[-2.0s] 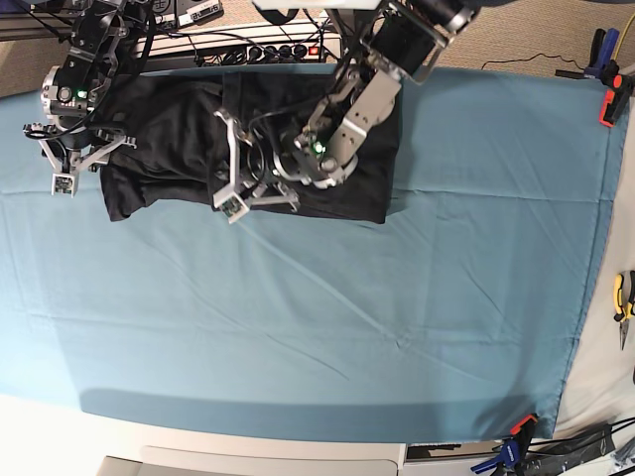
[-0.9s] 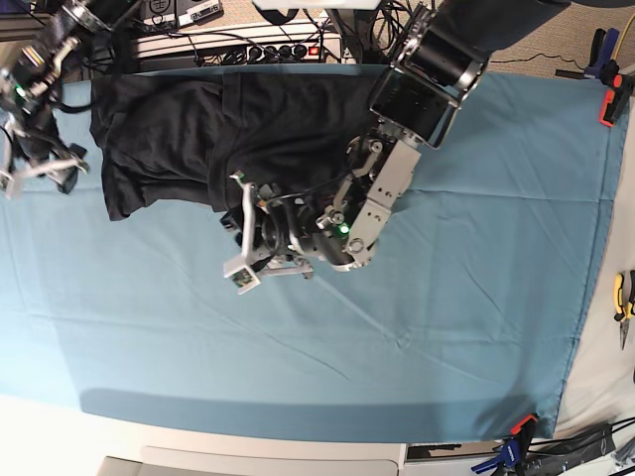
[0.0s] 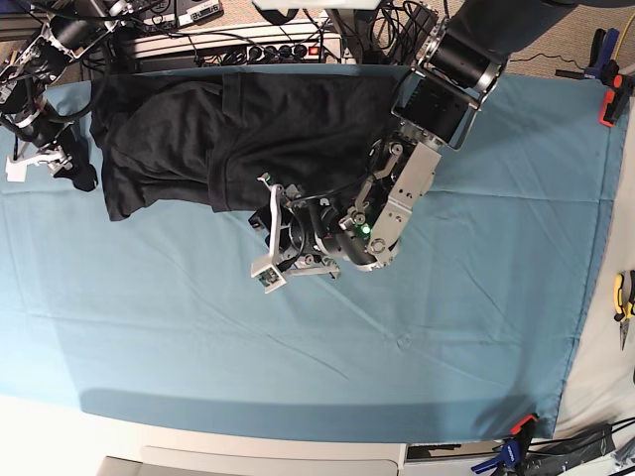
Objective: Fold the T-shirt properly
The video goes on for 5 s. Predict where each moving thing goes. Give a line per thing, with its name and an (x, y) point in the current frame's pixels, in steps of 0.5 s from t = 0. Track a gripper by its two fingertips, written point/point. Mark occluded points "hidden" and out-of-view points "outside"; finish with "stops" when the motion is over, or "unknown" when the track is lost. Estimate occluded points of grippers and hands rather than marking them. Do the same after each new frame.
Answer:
black T-shirt with colorful print: (253, 142) (253, 142) (253, 142) (253, 142) (253, 142) (256, 142) (271, 142) (301, 144) (314, 143) (316, 145) (320, 146)
robot's left gripper: (272, 241)/(258, 224) (274, 242)/(260, 226) (274, 242)/(261, 226) (274, 243)/(261, 226) (276, 246)/(262, 230) (396, 290)/(379, 280) (583, 322)/(566, 320) outside outside stops
robot's right gripper: (101, 182)/(92, 168) (105, 160)/(97, 148) (137, 167)/(126, 158) (137, 155)/(127, 147) (136, 143)/(133, 141) (143, 152)/(142, 151) (175, 159)/(172, 160) (274, 130)/(271, 132) (332, 159)/(329, 161) (338, 171)/(334, 174) (352, 173)/(349, 176)

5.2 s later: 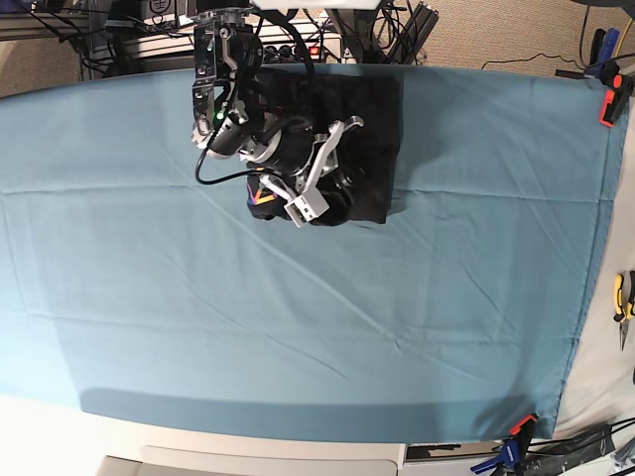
robot's right gripper: (363, 168)/(359, 171) (370, 159)/(358, 168) (430, 133)/(416, 153) (374, 183)/(374, 184) (333, 180)/(333, 180) (342, 232)/(342, 232) (379, 218)/(379, 218) (412, 174)/(412, 175) (350, 190)/(350, 190) (314, 110)/(314, 110) (354, 103)/(353, 103)

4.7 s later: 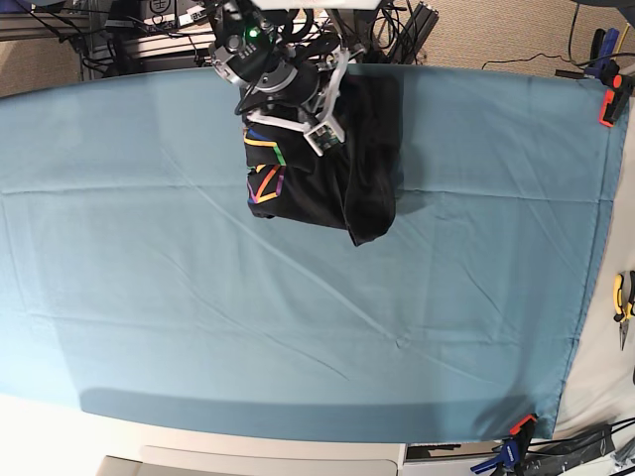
robot's left gripper: outside outside outside outside outside outside outside (616, 174)/(605, 168) (581, 129)/(565, 117) (513, 106)/(497, 93) (452, 84)/(437, 69)
robot's right gripper: (334, 103)/(333, 104) (381, 92)/(380, 92) (338, 188)/(337, 189) (329, 210)/(329, 210) (390, 188)/(389, 189) (372, 206)/(372, 206) (286, 270)/(285, 270) (247, 247)/(228, 252) (226, 215)/(211, 220) (217, 213)/(202, 218) (205, 229)/(189, 233)

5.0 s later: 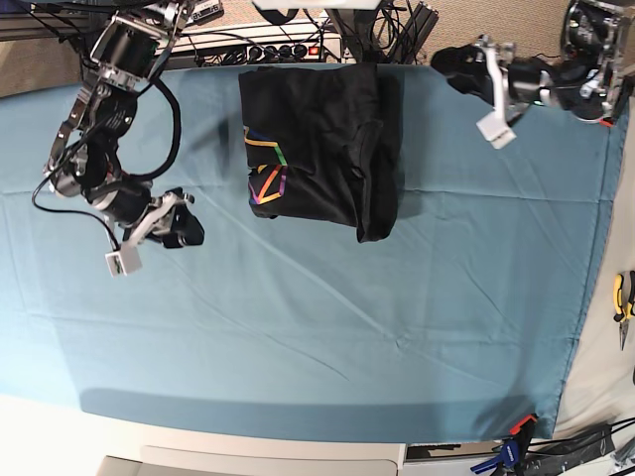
robot's left gripper: (452, 84)/(437, 69) (424, 93)/(408, 78) (409, 104)/(389, 85) (385, 97)/(363, 76) (367, 86)/(345, 64) (367, 86)/(345, 64) (368, 86)/(345, 64) (372, 91)/(348, 69) (421, 127)/(394, 109) (423, 125)/(397, 108) (404, 117)/(378, 99)
robot's right gripper: (205, 229)/(189, 233) (251, 237)/(235, 241) (265, 227)/(248, 233) (284, 209)/(270, 214) (283, 202)/(271, 206) (279, 192)/(265, 197) (270, 192)/(262, 194) stops

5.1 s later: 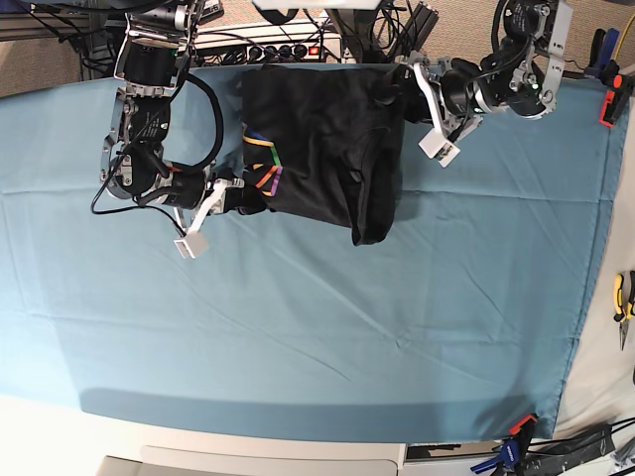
black T-shirt with colorful print: (325, 148) (325, 148) (330, 149) (349, 156) (361, 162) (363, 165) (363, 167) (364, 174) (365, 176) stops
robot's left gripper: (404, 117)/(378, 99) (391, 110)/(387, 107) (401, 127)/(399, 126) (430, 164)/(428, 162) (436, 211)/(434, 209) (391, 224)/(389, 222) (384, 244)/(382, 242) (408, 254)/(406, 251) (415, 257)/(413, 254) (457, 283)/(435, 263) (478, 279)/(458, 262)
robot's right gripper: (266, 192)/(264, 193) (266, 192)/(264, 193) (269, 191)/(267, 192) (278, 177)/(276, 178) (291, 136)/(288, 137) (314, 129)/(312, 131) (318, 110)/(316, 111) (316, 123)/(315, 125) (316, 130)/(314, 131) (314, 127)/(302, 133) (199, 157)/(185, 162)

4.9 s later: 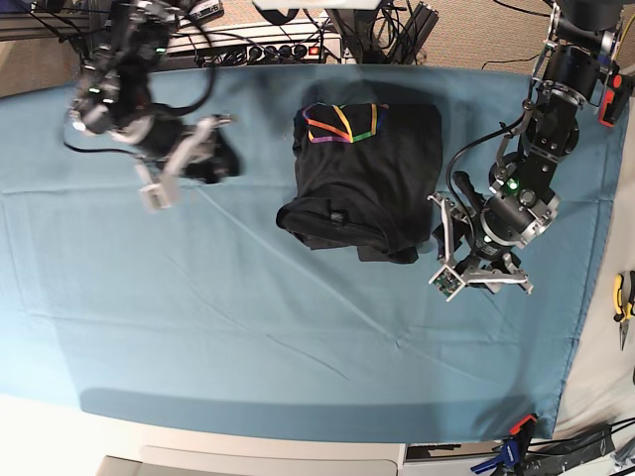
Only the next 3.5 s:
robot's left gripper: (469, 285)/(447, 264) (583, 228)/(565, 219) (589, 120)/(569, 108) (540, 6)/outside outside outside outside (422, 3)/outside
robot's right gripper: (244, 160)/(226, 168) (58, 101)/(46, 102) (58, 48)/(46, 50) (140, 24)/(129, 26) outside (218, 26)/(209, 24) (210, 8)/(199, 8) (244, 19)/(233, 16)

